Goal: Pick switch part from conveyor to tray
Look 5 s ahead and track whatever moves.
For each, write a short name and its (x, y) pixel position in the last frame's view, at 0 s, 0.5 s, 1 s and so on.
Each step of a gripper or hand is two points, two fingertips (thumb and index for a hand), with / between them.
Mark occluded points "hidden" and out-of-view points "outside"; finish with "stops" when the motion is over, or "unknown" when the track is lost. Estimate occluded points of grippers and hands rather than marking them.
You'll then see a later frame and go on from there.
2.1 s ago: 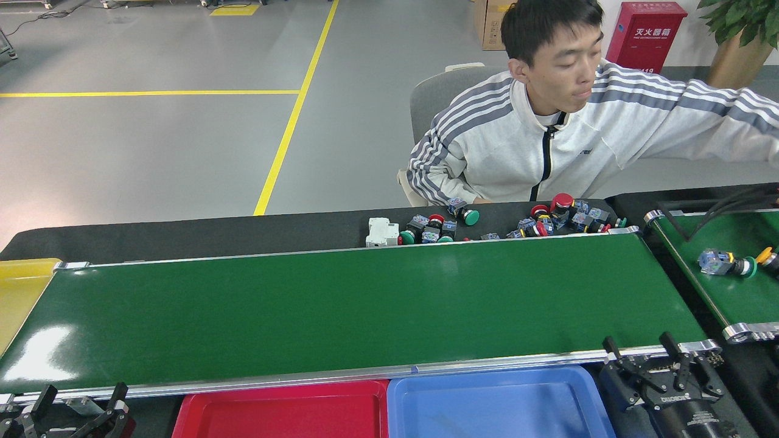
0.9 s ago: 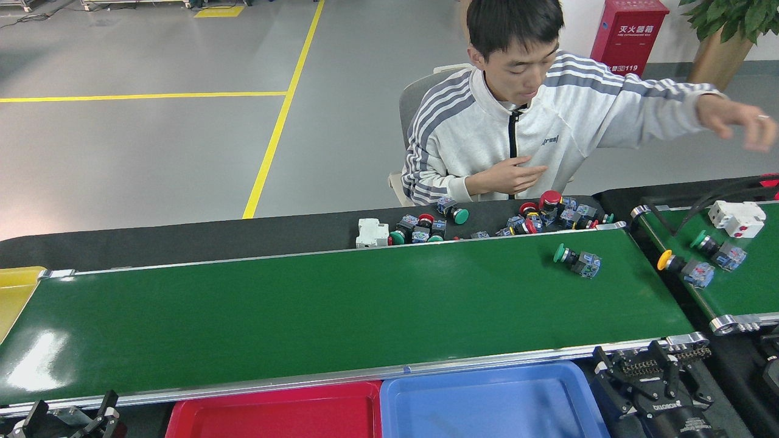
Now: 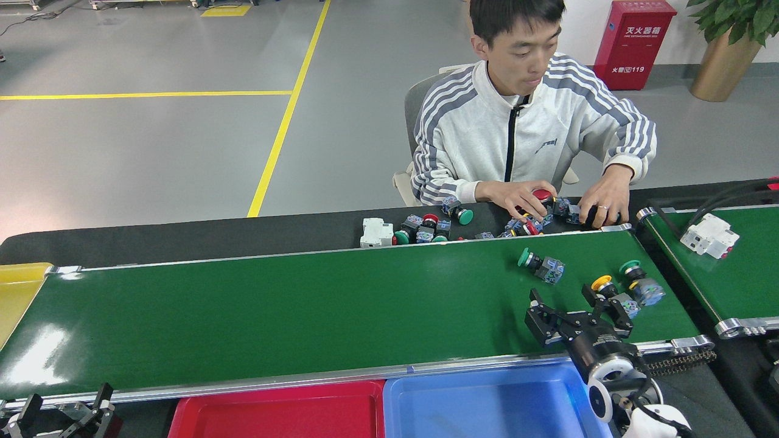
green push-button switch: (542, 265) (524, 269) (517, 270) (511, 270) (418, 284) (319, 378) (327, 422) (329, 427) stops
yellow push-button switch: (615, 297) (600, 301) (594, 303) (577, 306) (546, 306) (520, 306) (491, 306) (469, 308) (445, 309) (421, 309) (412, 301)
green push-button switch: (641, 283) (622, 290) (613, 295) (598, 299) (566, 297) (542, 298) (512, 298) (490, 299) (468, 300) (443, 296) (426, 281)
white circuit breaker: (710, 237) (706, 251) (699, 267) (683, 282) (651, 280) (628, 281) (601, 280) (580, 282) (559, 284) (536, 285) (516, 286)
red push-button switch: (584, 215) (768, 198) hidden (763, 288) (718, 294) (690, 317) (661, 319) (639, 321) (617, 324) (590, 325) (568, 327)
green push-button switch: (596, 214) (774, 195) hidden hidden (753, 283) (727, 289) (679, 306) (656, 311) (635, 314) (610, 315) (587, 318)
red push-button switch: (554, 203) (553, 206) (566, 211) (575, 216) (566, 211) (633, 234) (602, 249) (583, 253) (565, 254) (542, 255) (523, 257)
red push-button switch: (536, 220) (538, 218) (550, 223) (559, 226) (553, 222) (568, 210) (608, 179) (734, 235) (749, 298) (702, 309) (659, 310)
red push-button switch: (493, 238) (499, 240) (510, 242) (519, 243) (512, 241) (523, 232) (580, 185) hidden hidden (740, 259) (734, 274)
red push-button switch: (519, 229) (525, 230) (537, 233) (545, 235) (537, 233) (538, 233) (533, 232) (535, 233) (539, 234) (541, 232) (556, 226)
red push-button switch: (427, 229) (434, 229) (445, 230) (453, 230) (447, 230) (446, 230) (442, 230) (444, 230) (447, 230) (453, 230) (485, 229)
green push-button switch: (442, 231) (448, 232) (459, 233) (468, 234) (462, 233) (462, 232) (458, 232) (460, 232) (463, 233) (468, 233) (496, 234)
green push-button switch: (409, 229) (414, 230) (425, 230) (434, 230) (428, 230) (428, 230) (424, 230) (426, 230) (429, 230) (434, 231) (465, 234)
green push-button switch: (458, 212) (463, 212) (475, 214) (484, 215) (478, 214) (478, 214) (474, 214) (476, 214) (480, 214) (482, 215) (495, 218)
white circuit breaker: (377, 234) (383, 234) (394, 233) (402, 232) (397, 232) (396, 232) (392, 232) (394, 232) (397, 232) stops
hand on the left: (555, 192)/(547, 215) (554, 192)/(548, 216) (569, 199)/(562, 219) (577, 205)/(571, 220) (568, 201)/(565, 216) (571, 194)/(572, 211) (592, 164)/(608, 187) (732, 228)/(753, 246) (662, 233)/(673, 248) (477, 213)/(458, 221) (496, 217)/(488, 230)
hand on the right: (582, 220)/(596, 226) (763, 192)/(777, 197) outside (579, 180)/(583, 192) (570, 193)/(574, 202) (624, 222)/(639, 221) (618, 182)/(618, 194) (735, 194)/(747, 202) (688, 194)/(700, 201) (518, 229)/(539, 233) (538, 225)/(551, 230)
robot's left gripper: (41, 397)/(107, 388) (48, 388)/(112, 380) (63, 371)/(125, 365) (80, 351)/(139, 347) (76, 352)/(135, 348) (73, 352)/(132, 348) (73, 361)/(133, 356) (72, 365)/(132, 361) (79, 369)/(138, 367) (86, 370)/(143, 370) (87, 371)/(145, 372)
robot's right gripper: (583, 289)/(535, 294) (565, 284)/(519, 285) (557, 276)/(511, 278) (516, 274)/(507, 275) (436, 274)/(428, 278) (332, 360)/(298, 414) (441, 334)/(391, 360) (584, 364)/(528, 361) (483, 322)/(431, 330) (450, 313)/(401, 324) (432, 296)/(413, 300)

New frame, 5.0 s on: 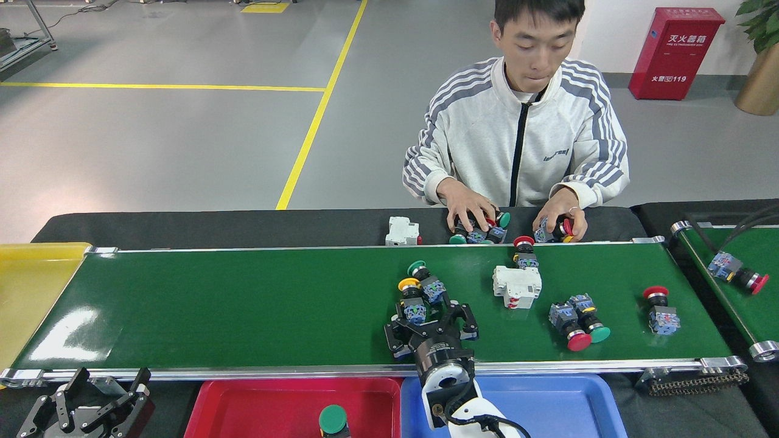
green push-button switch: (335, 425) (332, 426) (330, 426) (328, 427) (324, 428) (324, 428) (325, 427) (325, 427) (325, 428) (326, 432) (315, 436)
yellow push-button switch: (413, 302) (396, 292) (305, 381) (260, 432) (256, 434) (256, 434) (257, 433) (257, 433) (257, 434) (257, 432) (251, 436)
green push-button switch: (427, 281) (409, 276) (381, 278) (353, 280) (321, 283) (296, 284) (275, 285) (257, 286) (284, 382) hidden hidden
white circuit breaker: (517, 286) (491, 286) (464, 286) (436, 286) (404, 288) (379, 288) (356, 290) (331, 292) (309, 293) (288, 293) (256, 298)
red push-button switch: (570, 327) (542, 326) (512, 326) (483, 326) (449, 326) (423, 327) (398, 330) (376, 327) (358, 369) (327, 412) (319, 418)
green push-button switch: (589, 318) (562, 318) (532, 317) (502, 317) (469, 317) (443, 317) (413, 301) (384, 297) (365, 297) (344, 299) (312, 302)
red push-button switch: (525, 257) (501, 257) (474, 257) (447, 257) (417, 258) (394, 258) (372, 260) (348, 262) (327, 263) (307, 264) (277, 267)
red push-button switch: (661, 310) (633, 310) (604, 309) (575, 308) (542, 306) (517, 307) (492, 308) (466, 310) (444, 312) (422, 314) (390, 315)
red push-button switch: (738, 273) (684, 301) (649, 303) (620, 302) (586, 299) (560, 299) (537, 302) (511, 303) (489, 305) (468, 308) (438, 309)
red push-button switch: (554, 229) (586, 195) (619, 240) (584, 253) (553, 251) (530, 252) (509, 253) (486, 254) (466, 256) (447, 257) (417, 258)
yellow push-button switch: (557, 236) (596, 191) (692, 208) (747, 228) (722, 284) (668, 298) (637, 303) (611, 305) (591, 308) (570, 311) (540, 310)
red push-button switch: (484, 229) (492, 229) (489, 229) (490, 228) (493, 221) (503, 208) (573, 178) (583, 242) (566, 243) (548, 246) (519, 246)
green push-button switch: (495, 234) (509, 232) (505, 232) (505, 231) (508, 228) (516, 223) (599, 186) (664, 269) (639, 297) (619, 300) (588, 298)
green push-button switch: (464, 234) (476, 232) (473, 232) (473, 231) (479, 227) (491, 219) (481, 227) (482, 227) (533, 192) (595, 248) (571, 249)
green push-button switch: (494, 218) (503, 215) (499, 215) (497, 214) (494, 207) (493, 197) (492, 208) (492, 213) (535, 176) (662, 209) (637, 308)
white circuit breaker: (403, 232) (399, 232) (397, 232) (392, 232) (385, 232) (383, 232) (386, 232) (386, 232) (387, 232) (391, 232) (384, 232)
hand on the left: (495, 217)/(487, 230) (504, 217)/(499, 226) (500, 215)/(497, 226) (498, 213)/(494, 227) (495, 205)/(493, 222) (494, 195)/(500, 211) (494, 214)/(491, 227) (494, 217)/(495, 231) (546, 185)/(535, 204) (664, 201)/(657, 223) (547, 190)/(573, 199)
hand on the right: (536, 227)/(549, 232) (573, 185)/(588, 196) (656, 208)/(683, 225) (663, 191)/(684, 203) (574, 188)/(588, 206) (510, 219)/(527, 229) (586, 184)/(610, 191) (649, 249)/(655, 273) (612, 185)/(615, 199) (620, 208)/(628, 219) (570, 206)/(578, 214)
robot's left gripper: (87, 371)/(145, 372) (87, 374)/(144, 374) (84, 374)/(142, 374) (83, 376)/(141, 376) (206, 307)/(258, 317) (256, 296)/(304, 305) (258, 292)/(303, 299) (260, 292)/(261, 292) (263, 390)/(287, 412) (190, 398)/(237, 425) (113, 405)/(173, 411)
robot's right gripper: (438, 296)/(413, 302) (401, 297)/(400, 297) (323, 381)/(282, 431) (408, 344)/(352, 368) (534, 369)/(476, 370) (456, 335)/(405, 348) (426, 317)/(378, 331) (376, 322)/(376, 322) (367, 357)/(342, 376) (367, 360)/(317, 399) (576, 350)/(519, 348)

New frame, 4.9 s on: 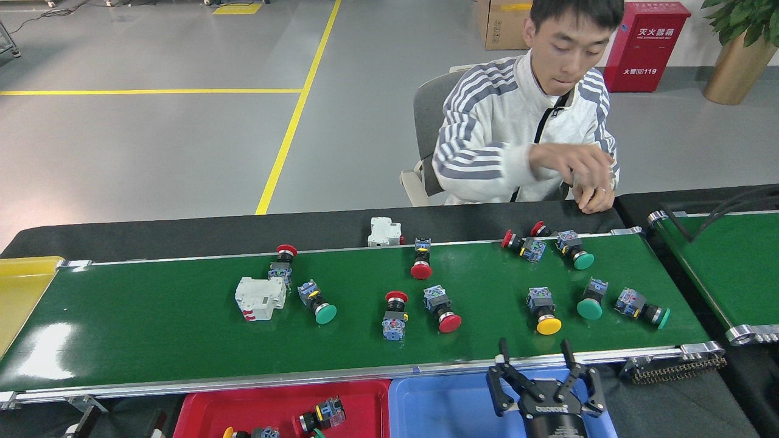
white circuit breaker: (260, 298) (232, 301) (210, 300) (193, 294) (190, 295) (204, 316) (293, 346) (423, 403) (444, 421) stops
green push-button switch: (316, 302) (288, 305) (264, 305) (244, 305) (227, 303) (202, 305) (172, 309) (143, 313) (125, 312) (108, 308) (85, 307)
red push-button switch: (281, 266) (254, 270) (233, 270) (216, 268) (196, 266) (172, 268) (144, 271) (117, 275) (101, 273) (86, 268) (66, 270)
red push-button switch: (394, 315) (366, 318) (341, 319) (320, 319) (294, 320) (268, 322) (238, 326) (209, 329) (190, 329) (169, 325) (145, 326)
red push-button switch: (442, 309) (413, 310) (389, 312) (369, 313) (343, 314) (317, 316) (288, 319) (260, 321) (240, 322) (220, 320) (196, 320)
red push-button switch: (421, 258) (394, 260) (374, 260) (356, 262) (333, 263) (309, 264) (283, 266) (258, 269) (240, 269) (222, 267) (200, 268)
yellow push-button switch: (544, 310) (514, 310) (491, 313) (470, 314) (425, 318) (320, 381) (271, 407) (268, 410) (268, 406) (273, 402) (273, 401)
red push-button switch: (523, 246) (496, 246) (476, 247) (459, 249) (438, 251) (415, 252) (389, 253) (365, 254) (348, 255) (332, 255) (310, 256)
green push-button switch: (593, 298) (563, 298) (539, 301) (519, 302) (495, 304) (470, 305) (441, 306) (415, 308) (395, 310) (375, 310) (350, 311)
green push-button switch: (575, 249) (547, 249) (527, 251) (510, 253) (489, 254) (466, 255) (441, 256) (416, 258) (399, 259) (382, 260) (359, 261)
green push-button switch: (641, 308) (613, 308) (589, 310) (570, 313) (546, 316) (520, 317) (492, 318) (465, 319) (445, 321) (424, 323) (398, 324)
red push-button switch: (547, 231) (541, 227) (603, 225) (586, 254) (566, 260) (543, 262) (516, 262) (492, 264) (476, 265) (458, 267) (435, 268)
white circuit breaker: (385, 232) (387, 230) (579, 195) (644, 311) (623, 316) (597, 317) (569, 317) (543, 318) (523, 321) (502, 323) (470, 321)
hand on the left: (572, 183)/(605, 192) (407, 234)/(393, 235) (573, 198)/(596, 181) (596, 216)/(636, 197) (479, 196)/(484, 203) (442, 179)/(446, 189) (395, 170)/(399, 182) (344, 155)/(344, 166) (279, 134)/(275, 146) (226, 138)/(222, 150) (194, 148)/(187, 160)
hand on the right: (579, 202)/(587, 211) (519, 226)/(529, 231) (594, 220)/(607, 219) (583, 239)/(595, 248) (528, 186)/(535, 198) (474, 189)/(473, 203) (422, 180)/(417, 191) (346, 169)/(339, 175) (271, 172)/(264, 178) (215, 174)/(207, 180) (180, 176)/(173, 181)
robot's left gripper: (100, 411)/(160, 415) (169, 332)/(220, 338) (188, 314)/(228, 316) (189, 306)/(193, 306) (186, 308)/(189, 309) (201, 339)/(204, 340) (261, 349)/(264, 351) (392, 406)/outside (331, 373)/(380, 403) (116, 390)/(173, 396) (93, 343)/(146, 346)
robot's right gripper: (561, 342)/(503, 342) (587, 361)/(530, 357) (507, 337)/(455, 340) (486, 318)/(454, 319) (434, 317)/(426, 319) (338, 377)/(292, 422) (452, 322)/(397, 339) (653, 334)/(592, 330) (592, 336)/(539, 345) (563, 337)/(513, 350) (493, 320)/(454, 334)

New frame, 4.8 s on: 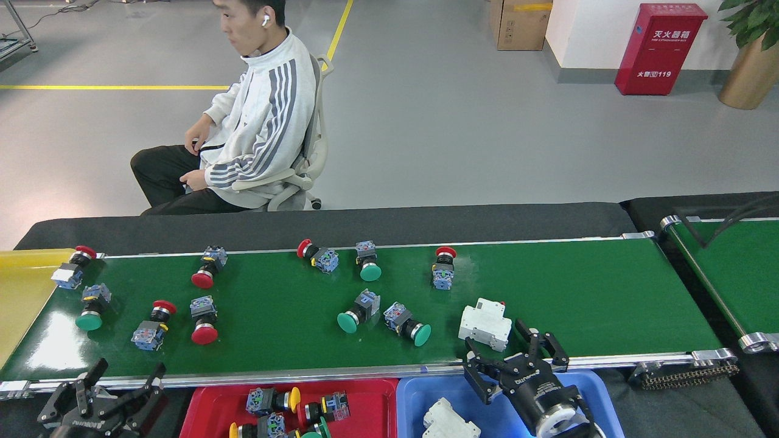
green push-button switch: (94, 307) (66, 309) (38, 313) (6, 331) hidden hidden hidden hidden hidden hidden hidden
red push-button switch: (73, 268) (49, 277) (23, 295) (17, 299) (18, 299) (18, 299) (14, 300) (11, 303) stops
red push-button switch: (153, 326) (125, 327) (106, 328) (166, 369) hidden (219, 437) stops
red push-button switch: (204, 320) (176, 321) (148, 325) (186, 332) (155, 337) (129, 340) (99, 341) (69, 340) (62, 331) (124, 345) (216, 402)
red push-button switch: (208, 268) (183, 269) (158, 271) (132, 275) (107, 276) (83, 277) (57, 280) (33, 283) (24, 283) stops
red push-button switch: (318, 255) (292, 257) (269, 259) (243, 261) (219, 262) (195, 264) (170, 266) (145, 268) (123, 270) (100, 270) (74, 273)
green push-button switch: (359, 311) (329, 311) (304, 314) (277, 317) (249, 319) (224, 320) (194, 322) (166, 325) (140, 326) (130, 336) (109, 345)
green push-button switch: (368, 260) (341, 262) (317, 263) (293, 265) (267, 267) (244, 269) (219, 270) (193, 273) (170, 274) (148, 275) (122, 278)
green push-button switch: (407, 324) (378, 325) (351, 326) (324, 329) (295, 331) (269, 333) (240, 335) (211, 337) (185, 338) (174, 343) (149, 346)
red push-button switch: (443, 268) (417, 269) (393, 270) (369, 271) (343, 273) (319, 275) (294, 276) (267, 278) (244, 279) (221, 281) (194, 284)
white circuit breaker: (484, 325) (438, 312) (469, 322) (550, 373) (564, 411) stops
hand on the left: (201, 142)/(196, 155) (179, 162)/(167, 172) (159, 174)/(149, 186) (107, 195)/(97, 207) (73, 211)/(62, 223) (72, 211)/(61, 223) (79, 209)/(69, 222) stops
hand on the right: (187, 175)/(180, 180) (163, 179)/(156, 183) (150, 187)/(144, 193) (101, 206)/(94, 214) (73, 218)/(66, 224) stops
robot's left gripper: (106, 364)/(161, 368) (103, 342)/(153, 343) (112, 334)/(115, 334) (199, 396)/(215, 407) (212, 409)/outside (86, 398)/(144, 397) (66, 358)/(123, 351) (36, 343)/(92, 331) (66, 327)/(73, 325) (109, 334)/(113, 334) (210, 404)/(245, 437)
robot's right gripper: (518, 323)/(472, 340) (450, 321)/(447, 322) (480, 329)/(477, 332) (595, 367)/(561, 407) (644, 348)/(591, 349) (652, 344)/(597, 340) (649, 344)/(593, 340) (632, 344)/(578, 342) (622, 343)/(569, 342) (623, 343)/(569, 342) (608, 348)/(554, 350)

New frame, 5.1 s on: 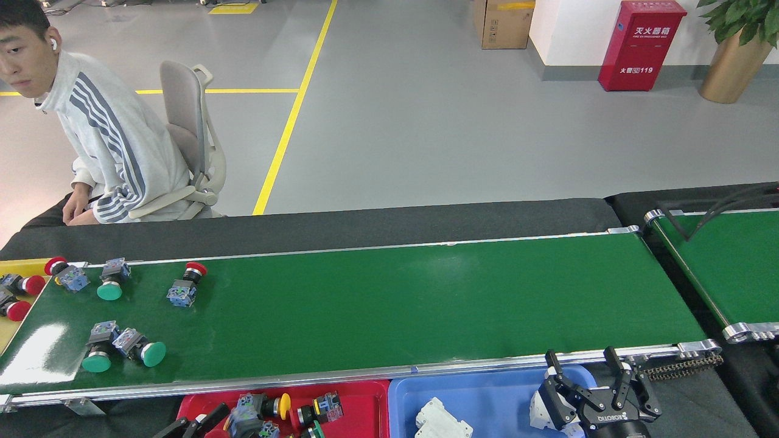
red push-button switch: (8, 307) (7, 308) (3, 314) (0, 319) hidden hidden hidden hidden hidden (3, 327) (3, 328)
red push-button switch: (22, 285) (16, 285) (9, 282) (8, 281) (6, 281) (6, 281) (6, 281) (5, 282) (4, 294) hidden (23, 282)
red push-button switch: (67, 274) (41, 279) (23, 288) (19, 291) (18, 290) (18, 290) (16, 286) (15, 285) (11, 296) hidden hidden
green push-button switch: (101, 347) (74, 348) (47, 351) (18, 353) (4, 353) hidden hidden hidden hidden hidden hidden
green push-button switch: (114, 279) (90, 280) (66, 282) (41, 286) (21, 296) (21, 297) (18, 298) (12, 303) (6, 307) (9, 294) (47, 243)
green push-button switch: (140, 347) (113, 349) (85, 351) (58, 354) (45, 351) (79, 345) (238, 406) (285, 425) stops
red push-button switch: (186, 285) (162, 286) (138, 289) (112, 291) (87, 292) (61, 294) (30, 299) (13, 311) (4, 320) hidden hidden
hand on the left: (82, 209)/(71, 223) (82, 209)/(71, 223) (81, 210)/(70, 223) (79, 211)/(68, 224) (87, 211)/(76, 224) (124, 216)/(112, 225) (31, 215)/(21, 226) (34, 256)/(5, 263) (37, 290)/(9, 294) (29, 288)/(3, 292) (34, 230)/(6, 241)
hand on the right: (74, 218)/(67, 225) (74, 218)/(67, 225) (74, 218)/(66, 225) (72, 219)/(65, 226) (80, 219)/(73, 226) (130, 217)/(124, 225) (187, 211)/(183, 221) (235, 210)/(231, 220) (258, 214)/(253, 221) outside outside
robot's left gripper: (219, 409)/outside (85, 405)/(141, 406) (64, 382)/(123, 379) (32, 351)/(91, 342) (25, 349)/(72, 339) (61, 344)/(68, 343) (231, 399)/(269, 432) (170, 381)/(217, 401) (54, 419)/(112, 414) (52, 413)/(113, 409) (59, 404)/(119, 401)
robot's right gripper: (608, 351)/(554, 353) (611, 353)/(557, 355) (612, 353)/(558, 355) (611, 353)/(557, 356) (611, 353)/(557, 356) (611, 353)/(557, 355) (615, 353)/(561, 354) (634, 347)/(577, 348) (634, 353)/(578, 353) (641, 353)/(585, 353) (646, 354)/(590, 353)

